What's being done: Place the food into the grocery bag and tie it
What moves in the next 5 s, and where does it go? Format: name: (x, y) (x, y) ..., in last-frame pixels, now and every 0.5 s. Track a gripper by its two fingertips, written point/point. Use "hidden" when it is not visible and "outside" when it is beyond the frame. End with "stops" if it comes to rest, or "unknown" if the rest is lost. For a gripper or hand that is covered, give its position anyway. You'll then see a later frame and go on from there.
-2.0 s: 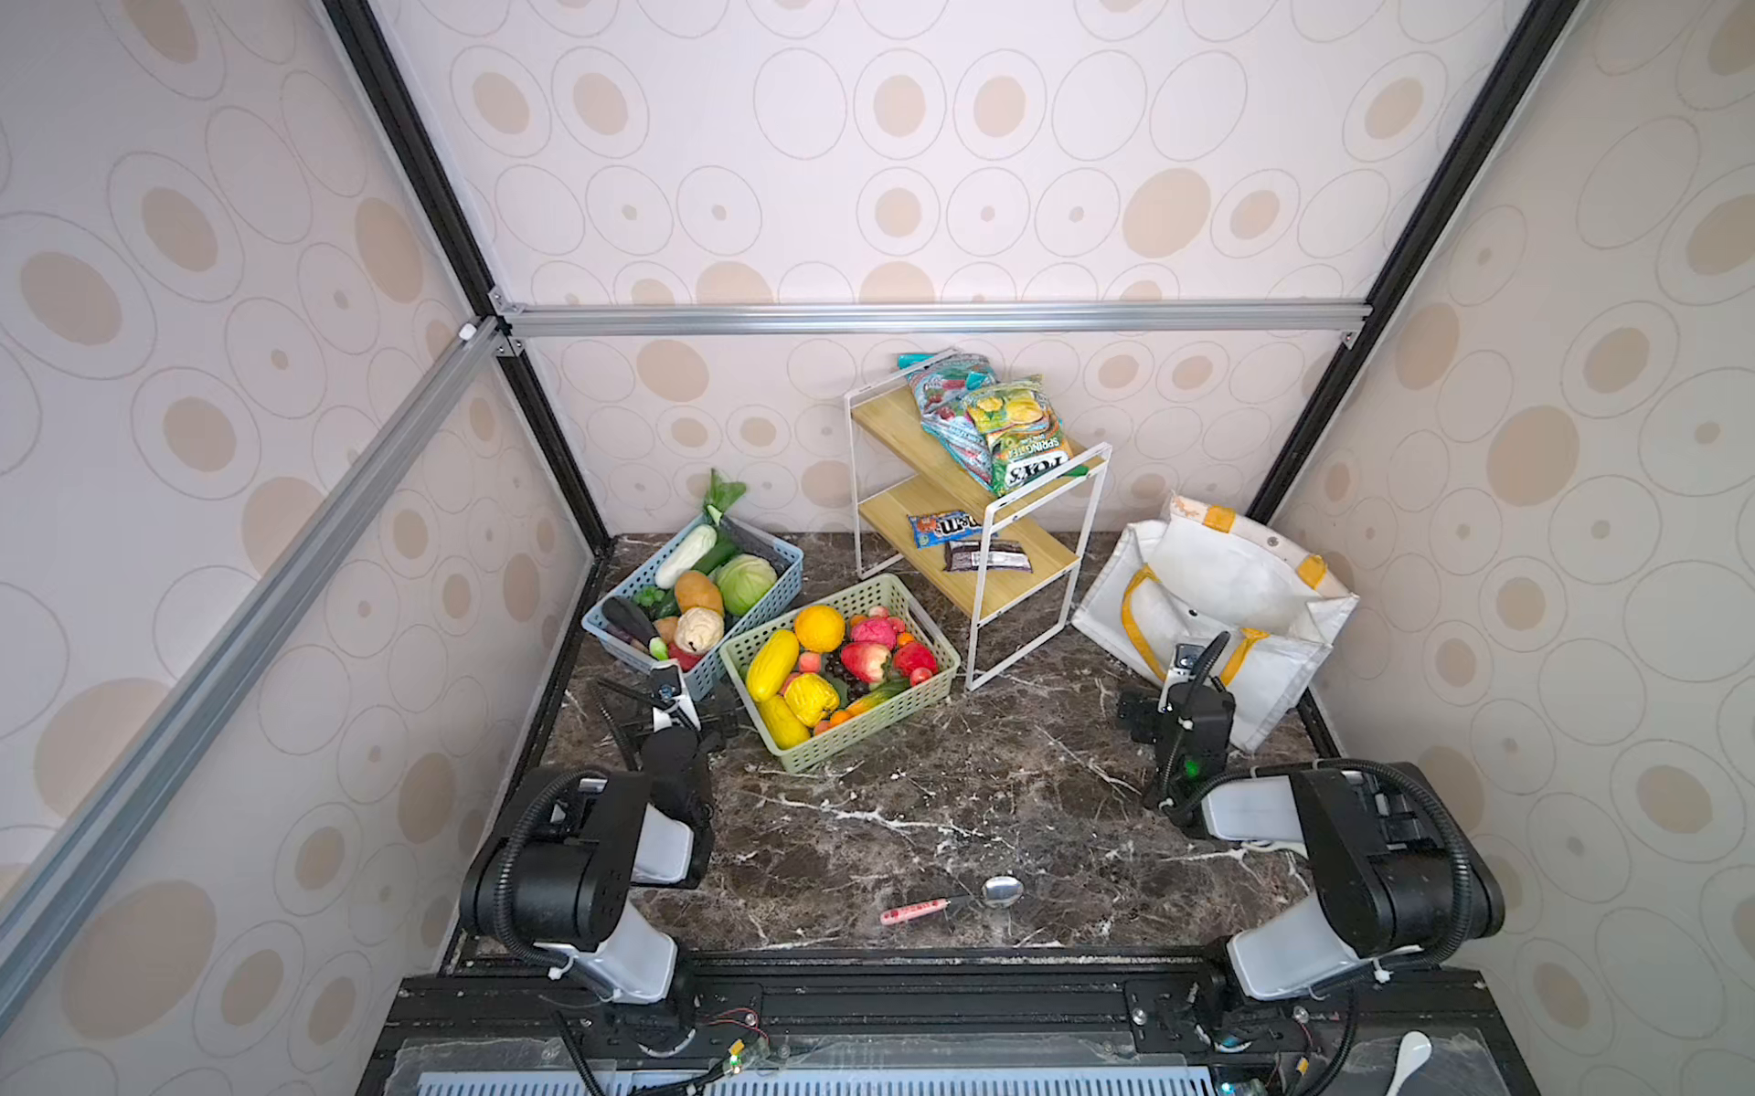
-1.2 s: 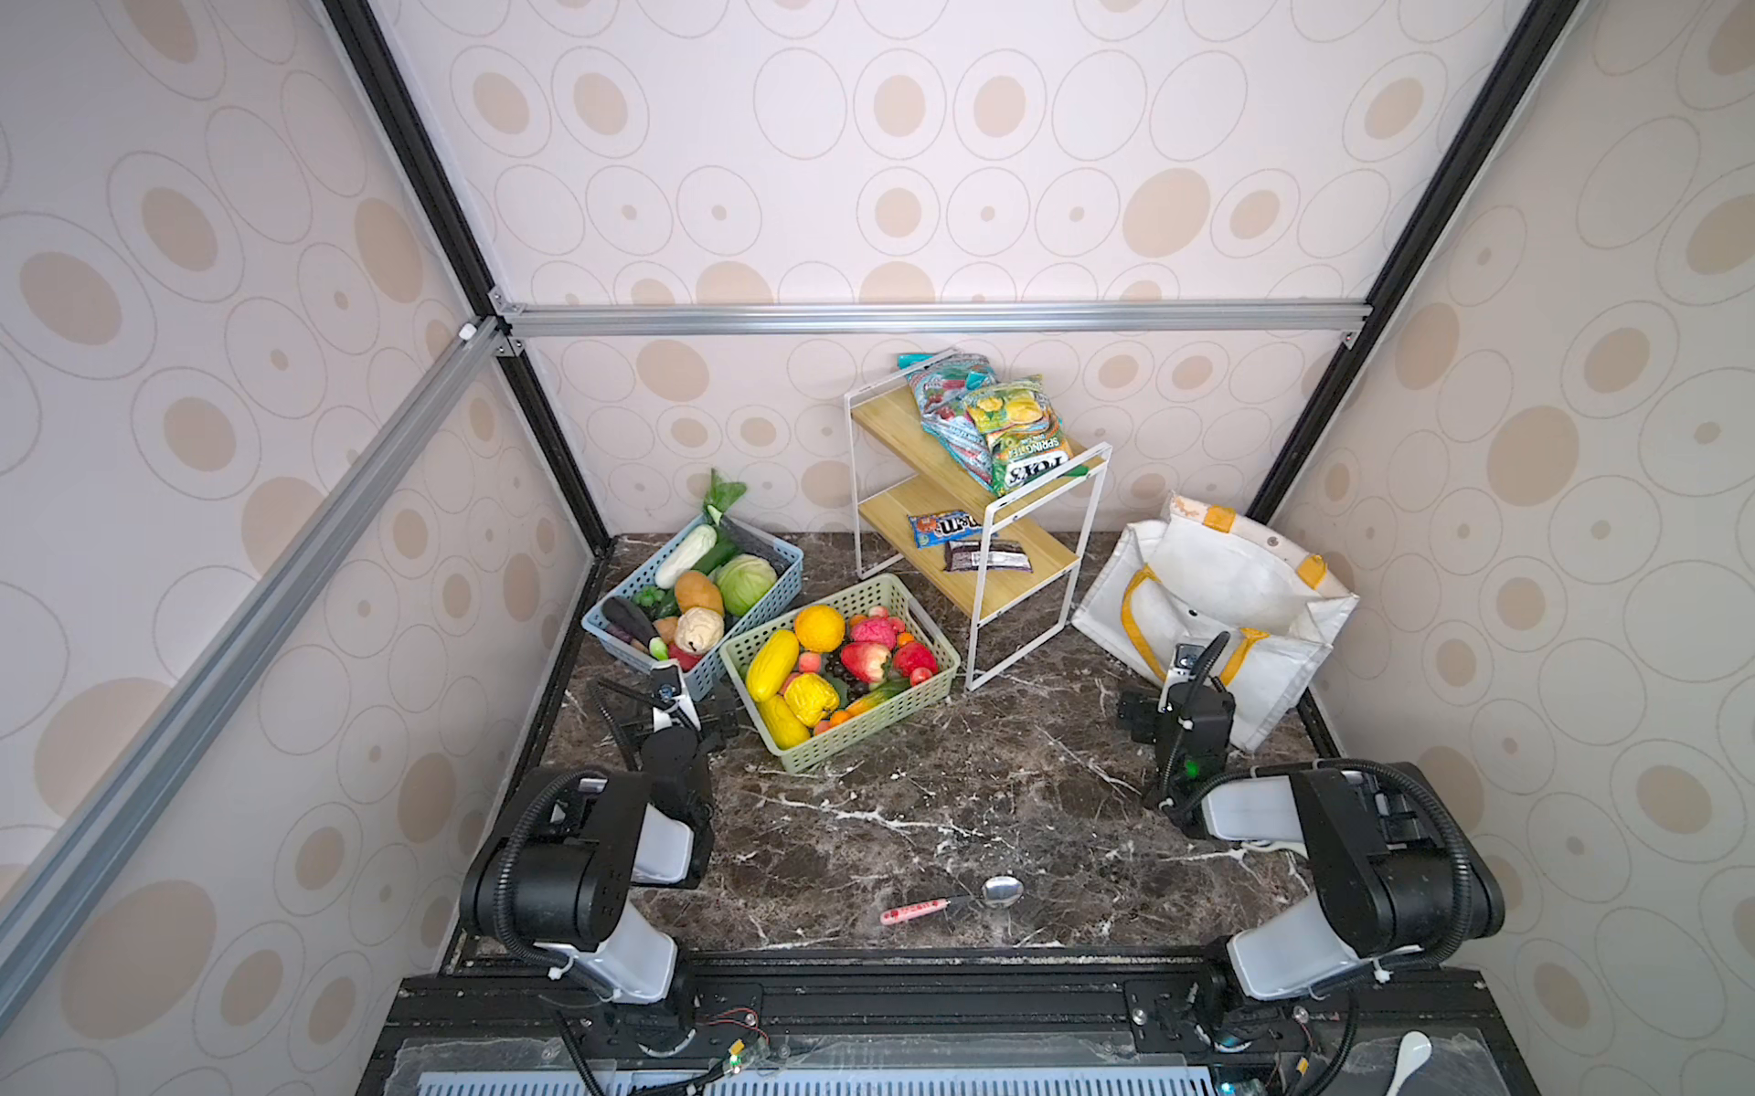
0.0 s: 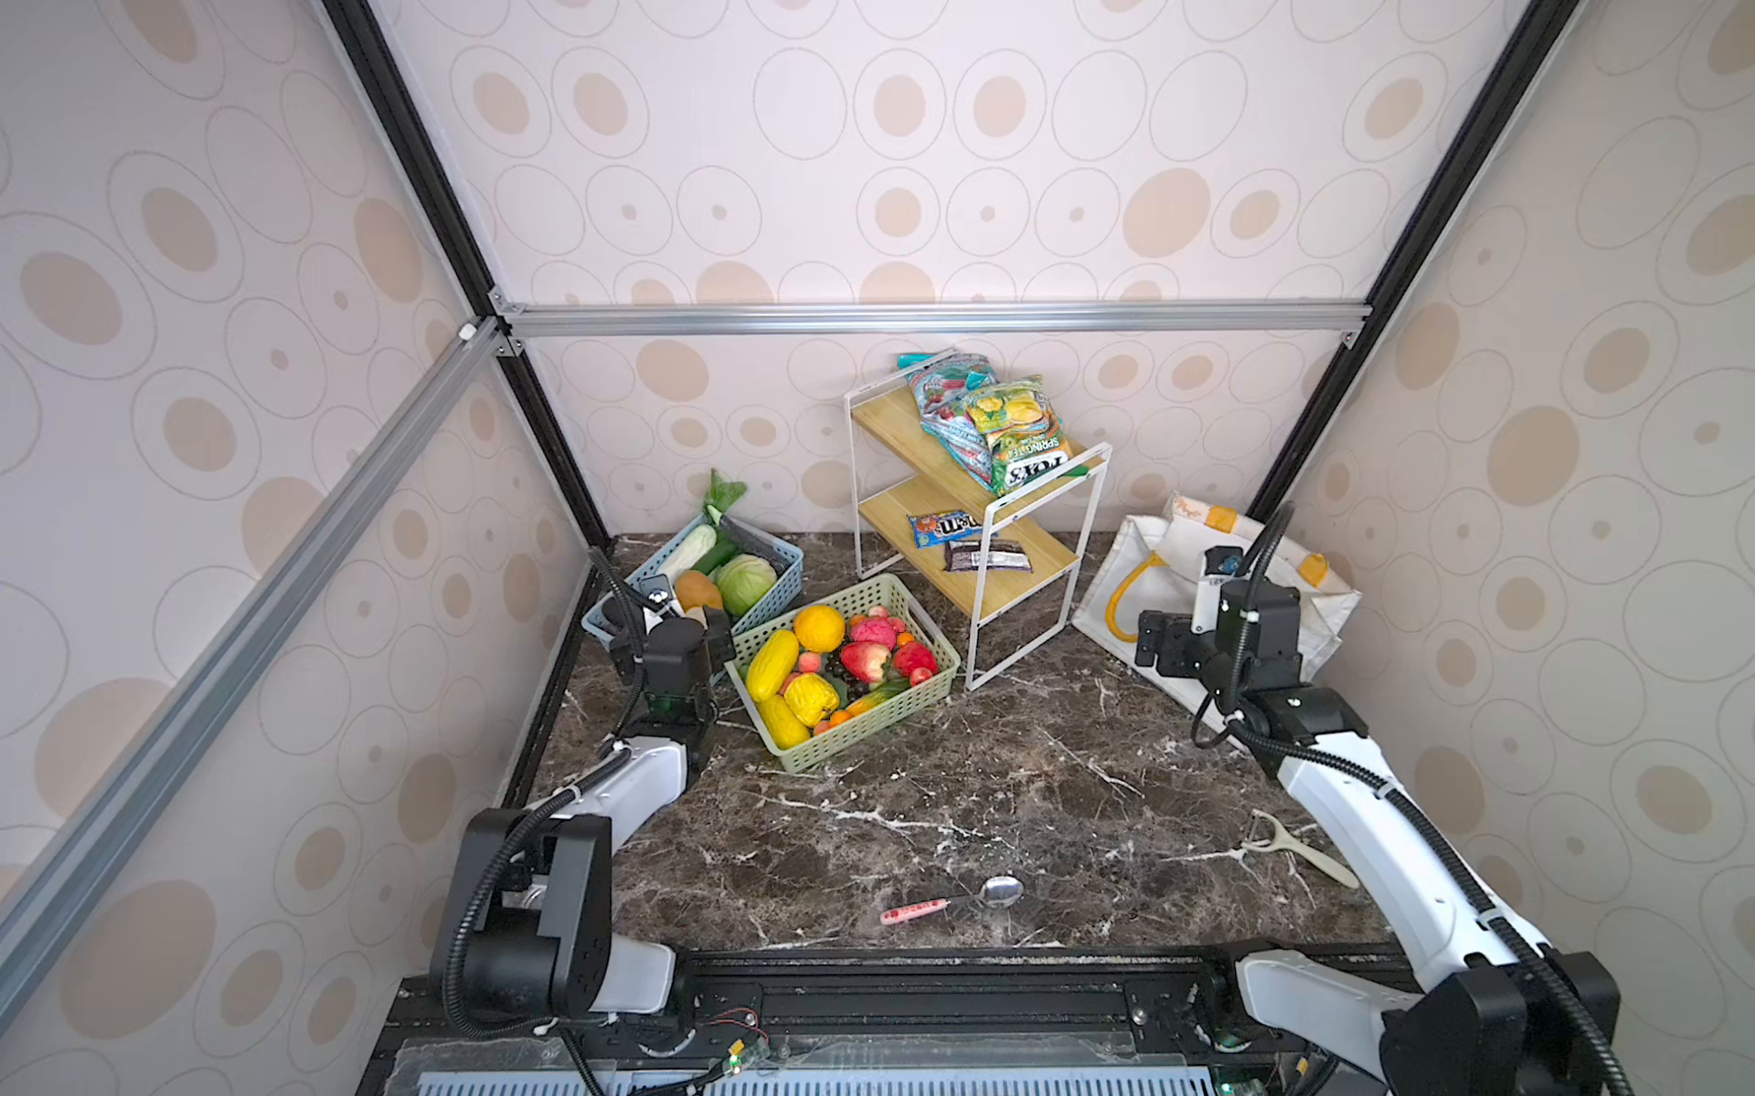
white tote bag with yellow handles: (1215, 614) (1215, 614) (1215, 616) (1213, 620) (1209, 625) (1207, 625) (1202, 630) (1194, 634) (1188, 636) stops
left gripper: (631, 625)/(721, 636) (651, 610)/(740, 623) (684, 607)/(764, 623) (732, 628)/(803, 646) (746, 636)/(814, 655) (746, 636)/(814, 655) (747, 637)/(816, 656) (750, 639)/(818, 658) stops
right gripper: (1141, 638)/(1212, 627) (1141, 651)/(1208, 644) (1150, 648)/(1212, 638) (1156, 601)/(1209, 594) (1160, 595)/(1197, 589) (1164, 595)/(1185, 589) (1162, 590)/(1176, 585) (1158, 589)/(1172, 584) (1163, 611)/(1177, 606) (1168, 633)/(1181, 627) (1160, 647)/(1174, 641)

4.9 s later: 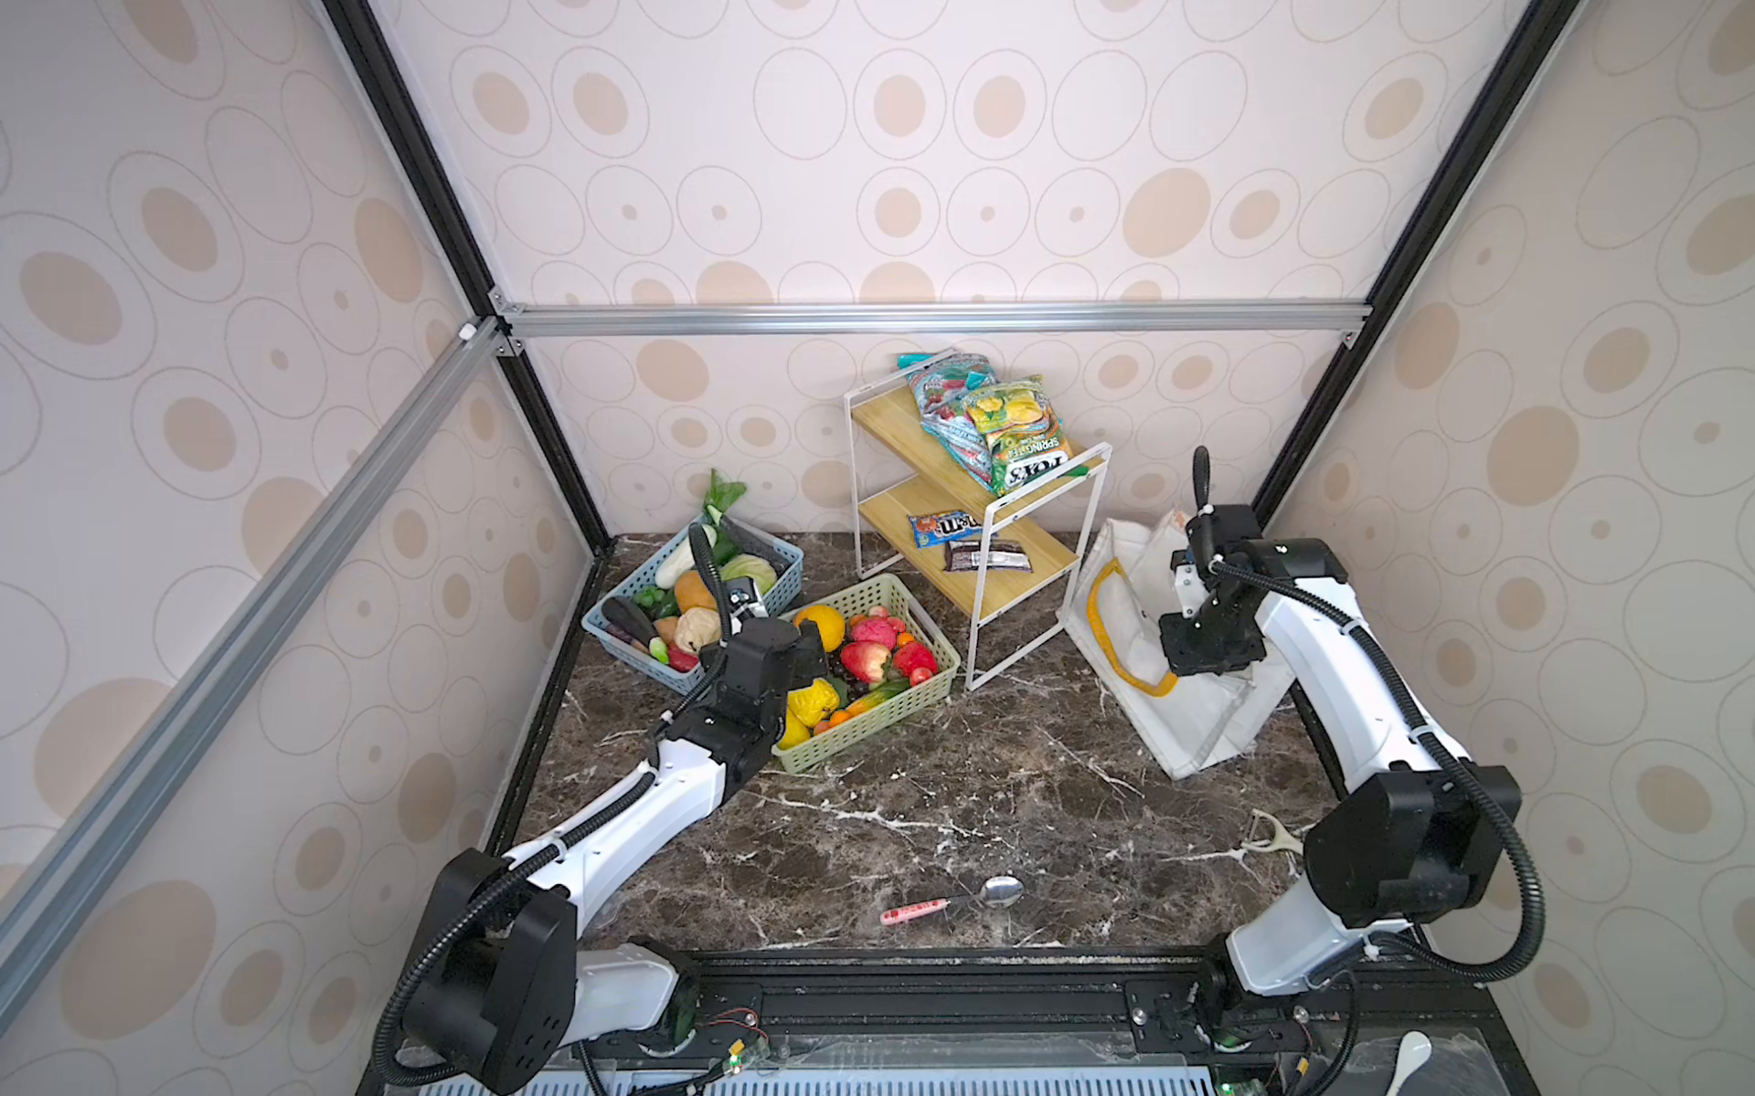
white tote bag with yellow handles: (1182, 641) (1174, 644) (1157, 666) (1126, 681) (1105, 686) (1098, 685) (1095, 685) stops
right gripper: (1168, 647)/(1182, 641) (1138, 647)/(1152, 641) (1111, 652)/(1124, 647) (1075, 654)/(1089, 649) (1053, 650)/(1067, 644) (1048, 657)/(1061, 653) (1048, 675)/(1061, 674) (1048, 692)/(1061, 695) (1045, 689)/(1059, 692) (1051, 679)/(1065, 684) (1042, 669)/(1054, 677)

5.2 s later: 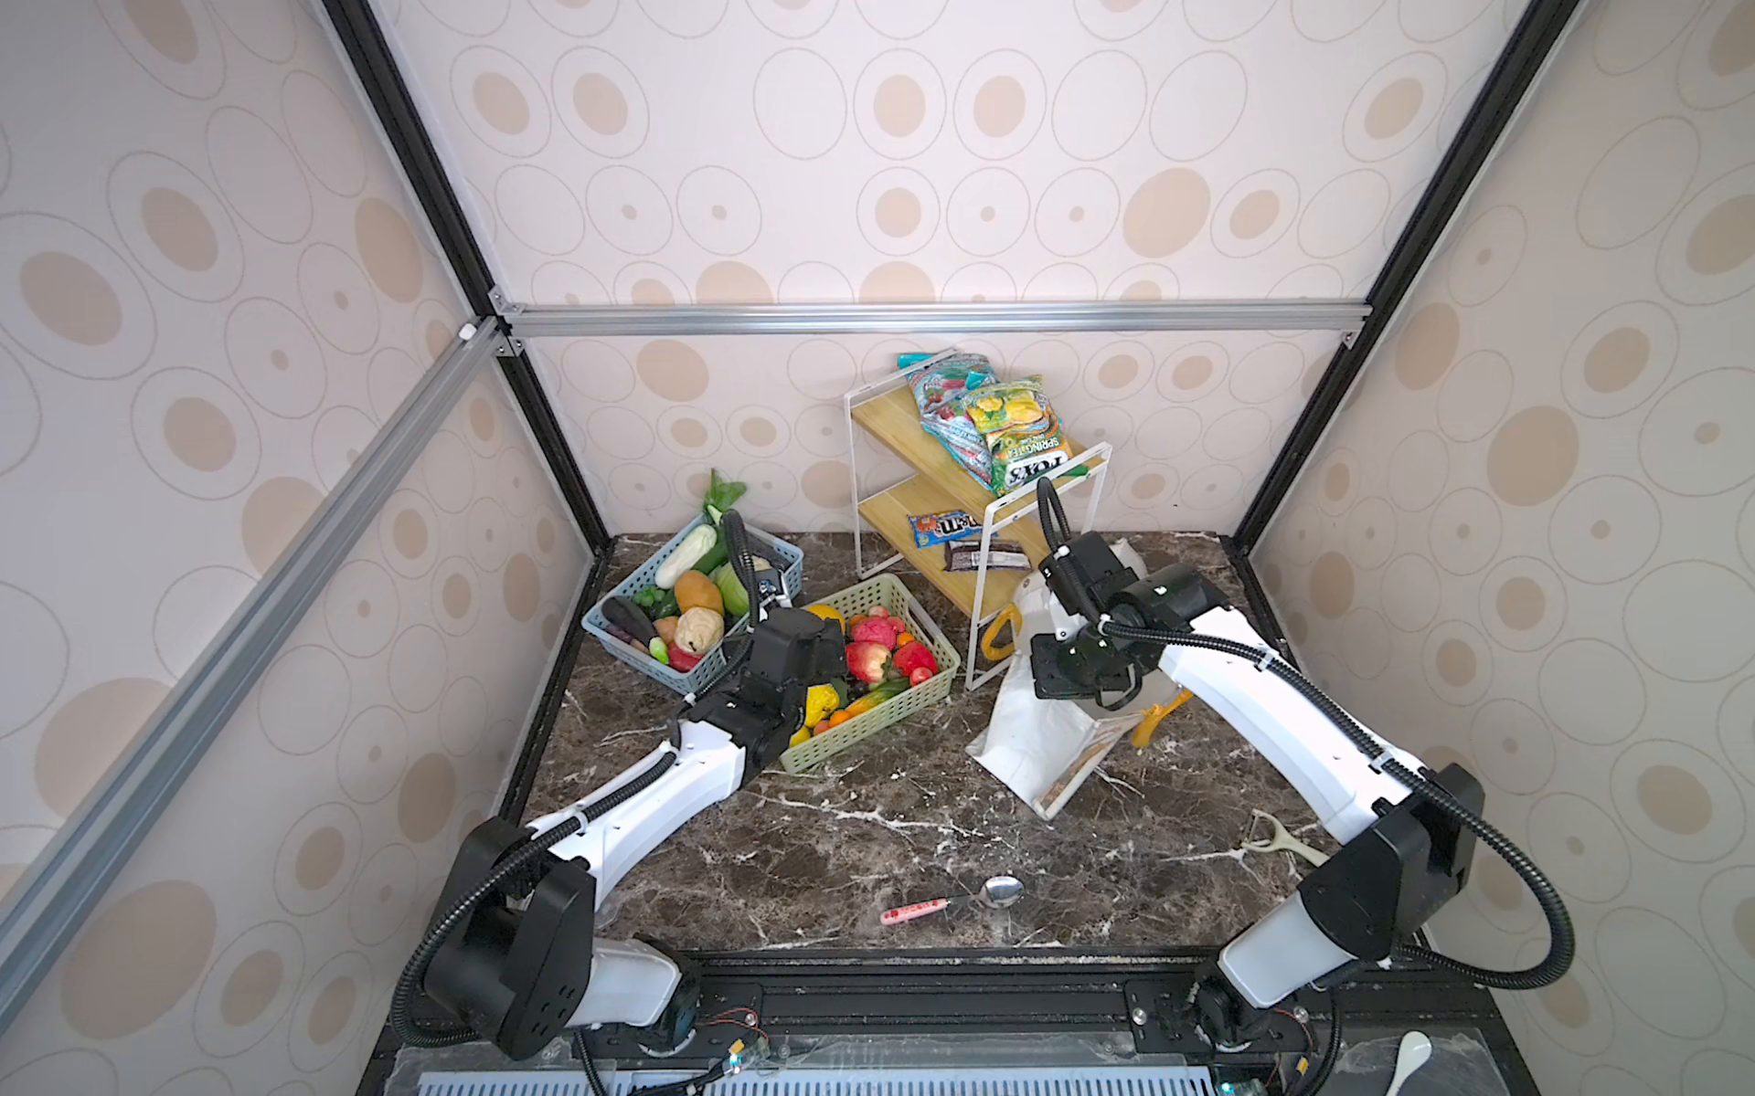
left gripper: (787, 638)/(850, 660) (796, 641)/(855, 663) (813, 639)/(867, 665) (840, 638)/(888, 669) (848, 639)/(898, 672) (850, 641)/(899, 674) (847, 644)/(897, 674) (847, 644)/(891, 674) (847, 646)/(884, 672) (853, 636)/(891, 661) (859, 621)/(899, 647)
right gripper: (1037, 666)/(1048, 674) (1030, 664)/(1041, 672) (1017, 661)/(1033, 676) (1038, 652)/(1057, 680) (1058, 650)/(1076, 683) (1058, 655)/(1078, 688) (1058, 655)/(1078, 688) (1058, 633)/(1078, 669) (1054, 635)/(1073, 671) (1031, 644)/(1054, 678) (1000, 654)/(1028, 687)

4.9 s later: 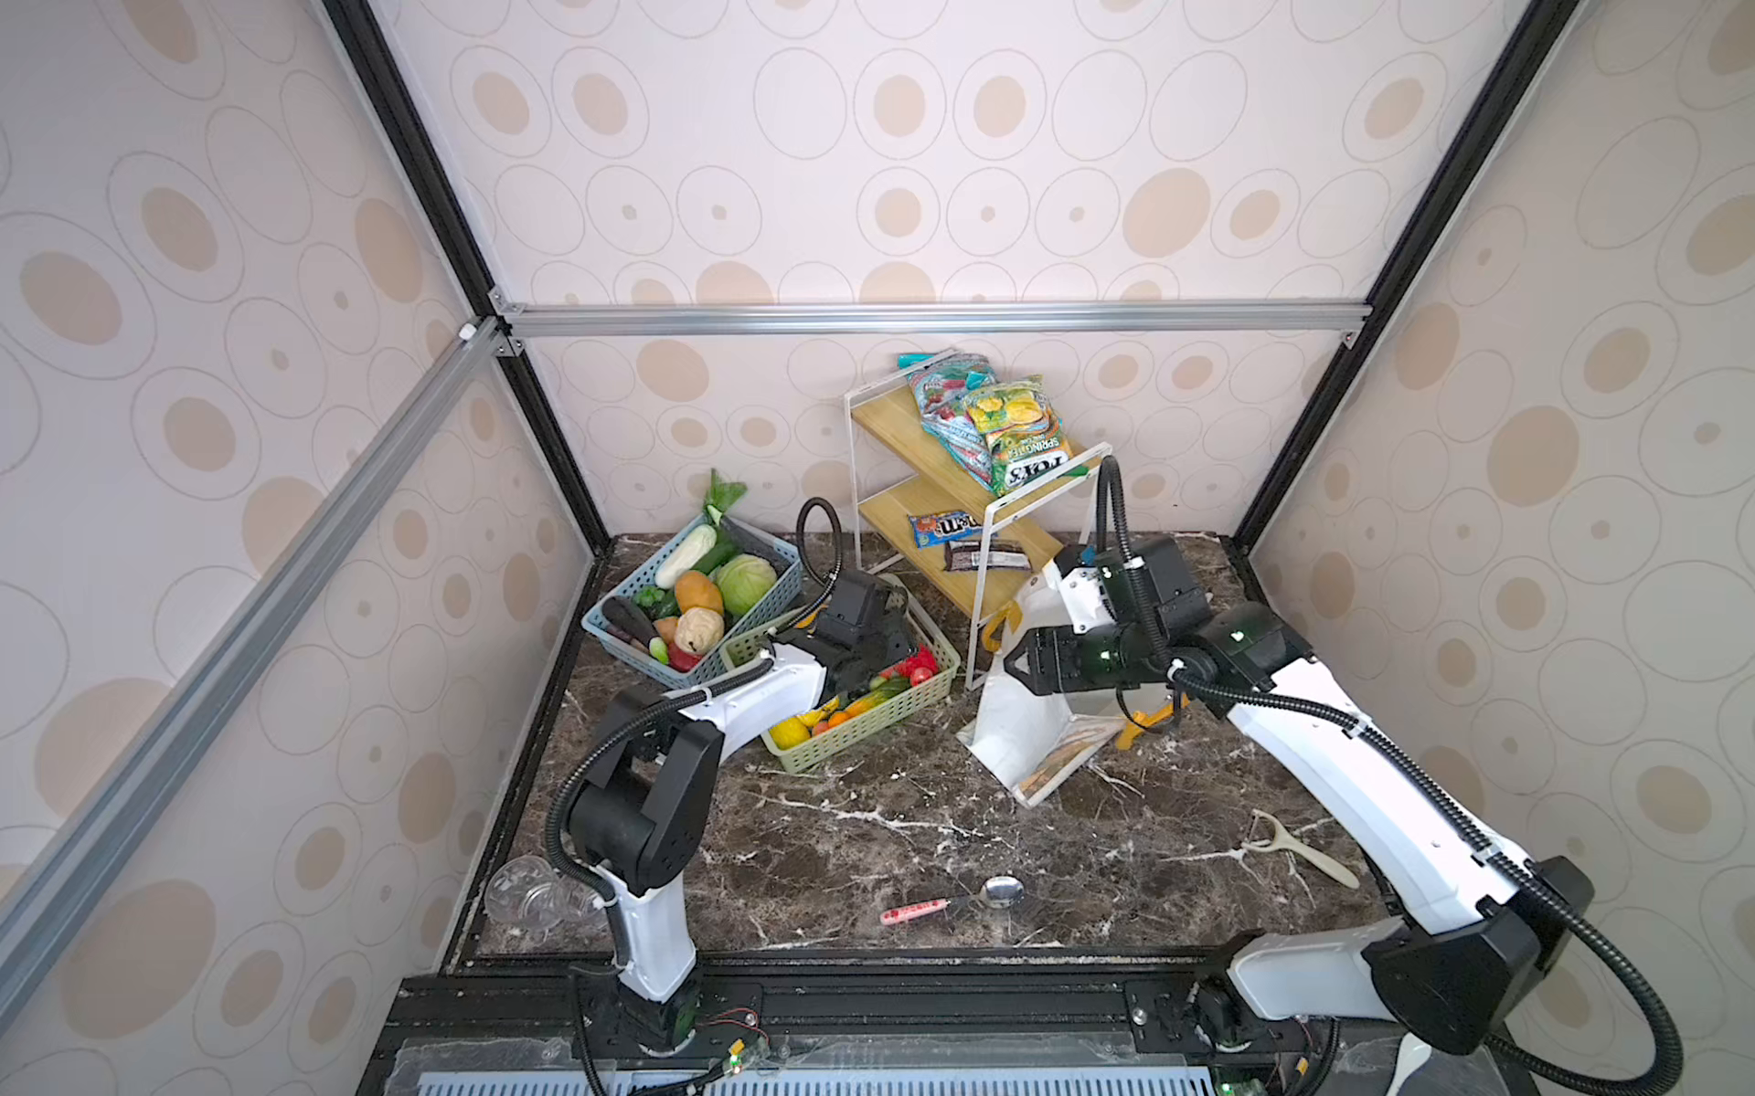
left gripper: (858, 625)/(899, 649) (855, 602)/(886, 633) (846, 590)/(871, 624) (842, 586)/(864, 622) (842, 586)/(864, 622) (839, 586)/(861, 622) (839, 578)/(861, 616) (839, 578)/(860, 617) (837, 577)/(855, 625) (827, 574)/(843, 641) (814, 579)/(828, 641)
right gripper: (1006, 652)/(1034, 685) (954, 660)/(982, 697) (909, 657)/(936, 698) (882, 649)/(909, 690) (866, 638)/(891, 679) (861, 629)/(886, 672) (858, 618)/(889, 645) (856, 614)/(891, 612) (856, 617)/(892, 601) (858, 625)/(894, 608) (864, 642)/(900, 620)

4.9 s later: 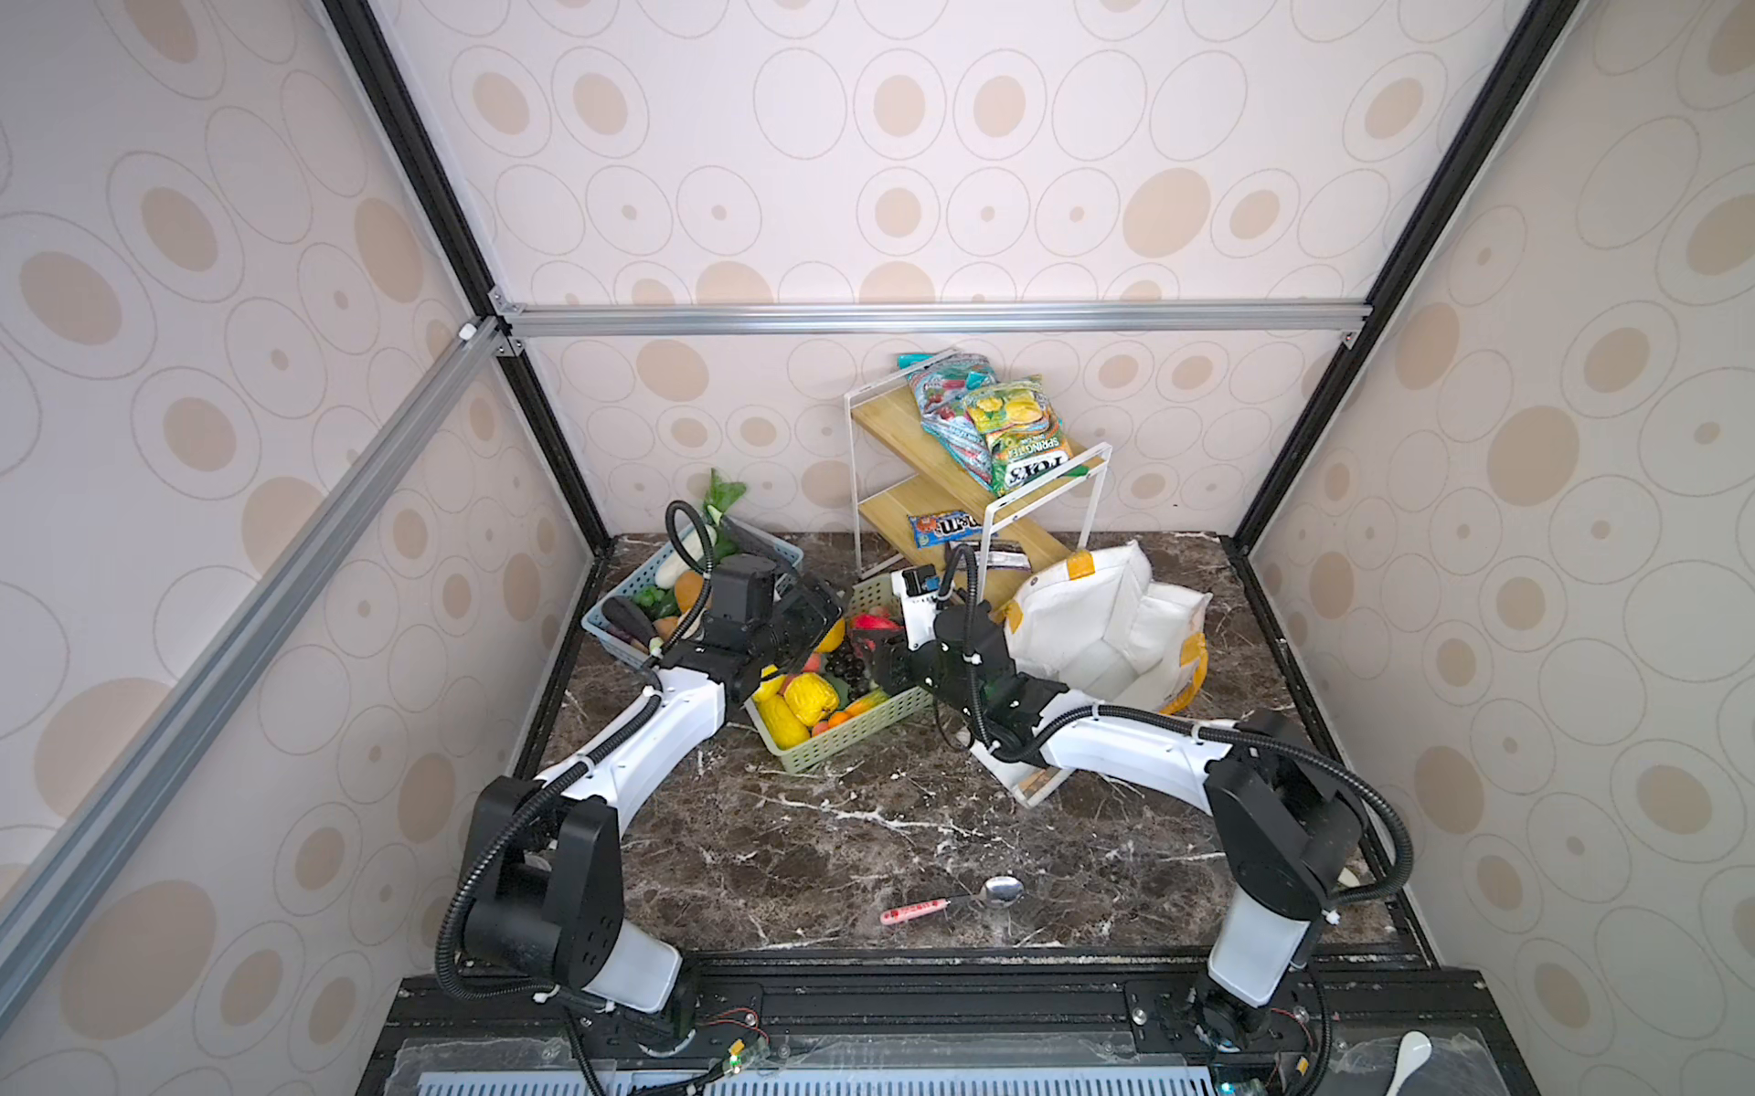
red apple: (875, 630) (902, 619) (1017, 597) (1072, 613) (1078, 638) (1075, 658) hidden hidden hidden hidden hidden
right gripper: (858, 644)/(894, 622) (888, 636)/(924, 614) (1006, 613)/(1037, 589) (1063, 631)/(1090, 601) (1072, 658)/(1094, 625) (1064, 674)/(1089, 644) (1050, 685)/(1072, 658) (1052, 699)/(1074, 672) (1051, 710)/(1079, 675) (1047, 701)/(1068, 661) (1055, 689)/(1066, 648)

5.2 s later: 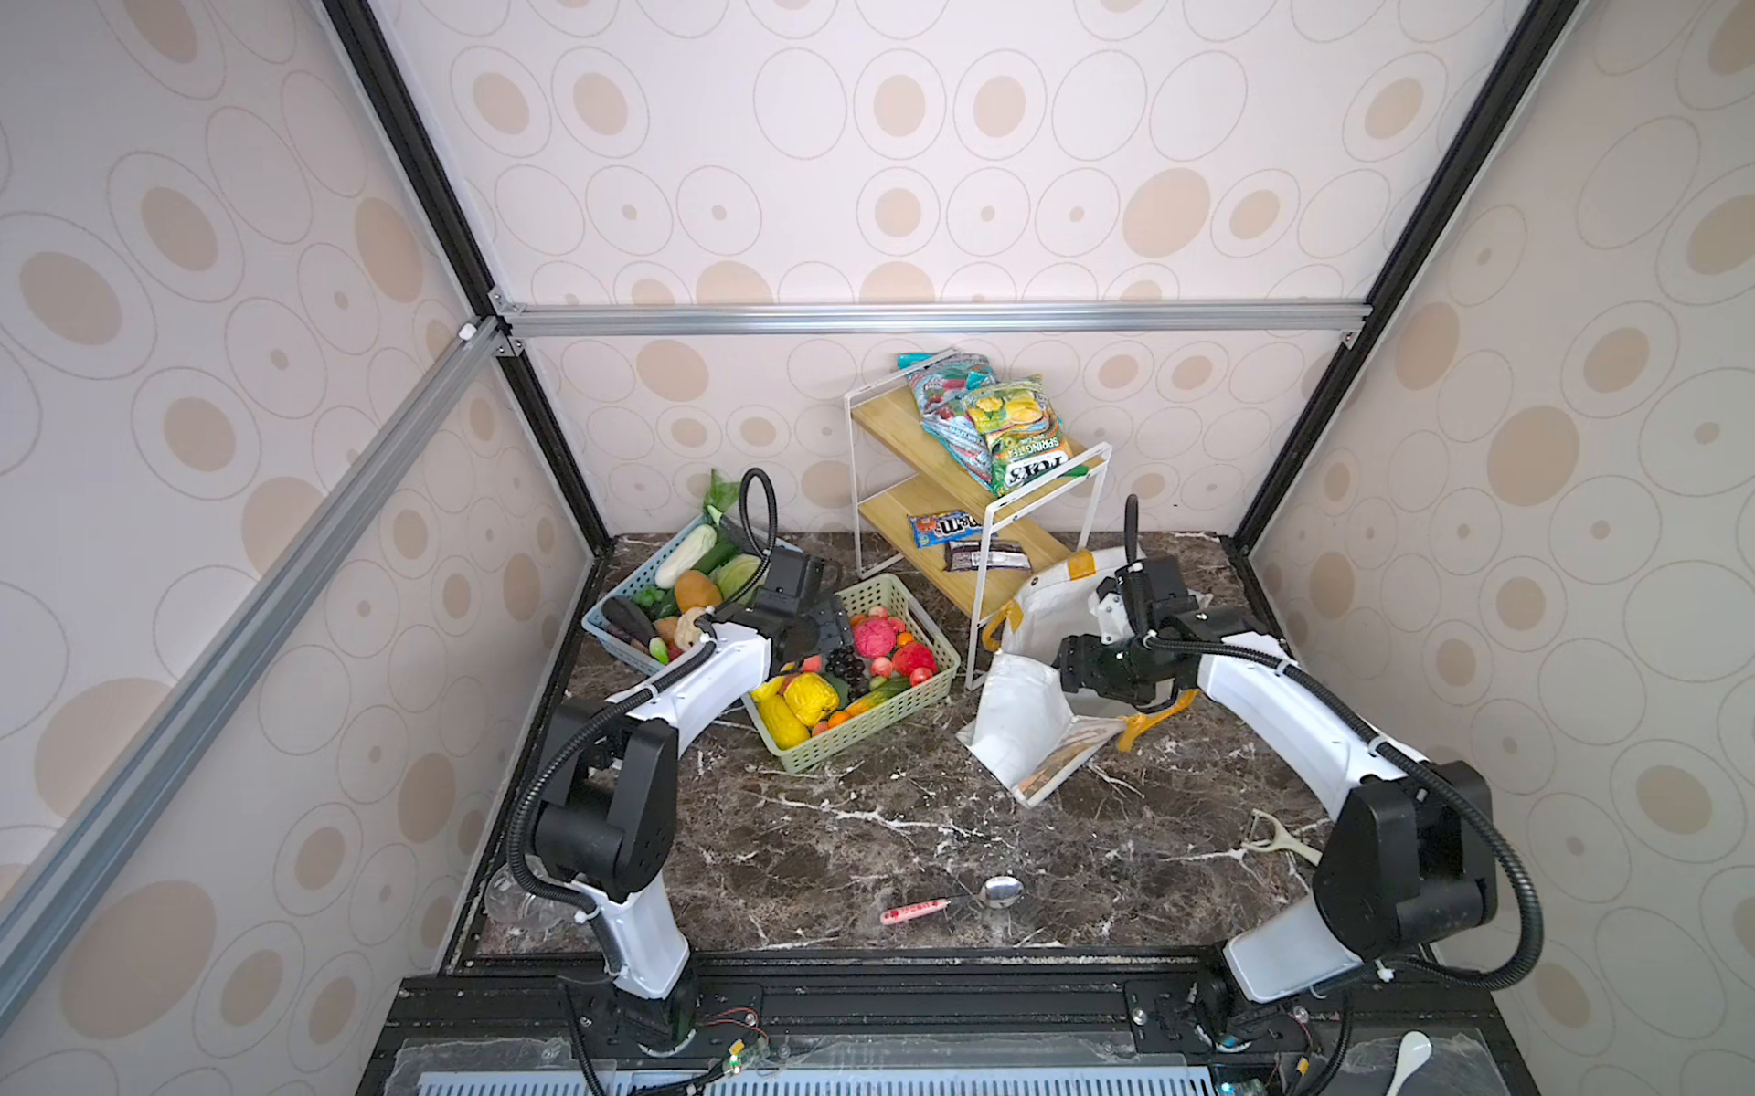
green cabbage: (743, 584) (743, 584) hidden hidden hidden (743, 584) (743, 584) (748, 584) (756, 567) (768, 573) (781, 583)
left gripper: (806, 595)/(847, 644) (774, 586)/(831, 612) (739, 568)/(803, 583) (723, 559)/(791, 573) (720, 560)/(785, 575) (716, 565)/(778, 581) (718, 567)/(774, 583) (718, 562)/(776, 577) (726, 545)/(781, 556) (739, 559)/(789, 559) (752, 578)/(799, 565)
right gripper: (1061, 685)/(1069, 644) (1071, 682)/(1082, 641) (1071, 681)/(1082, 640) (1073, 677)/(1086, 636) (1064, 677)/(1077, 636) (1055, 676)/(1066, 635) (1044, 672)/(1052, 631) (1033, 676)/(1041, 635) (1007, 674)/(1016, 631) (970, 677)/(974, 633) (932, 681)/(930, 637)

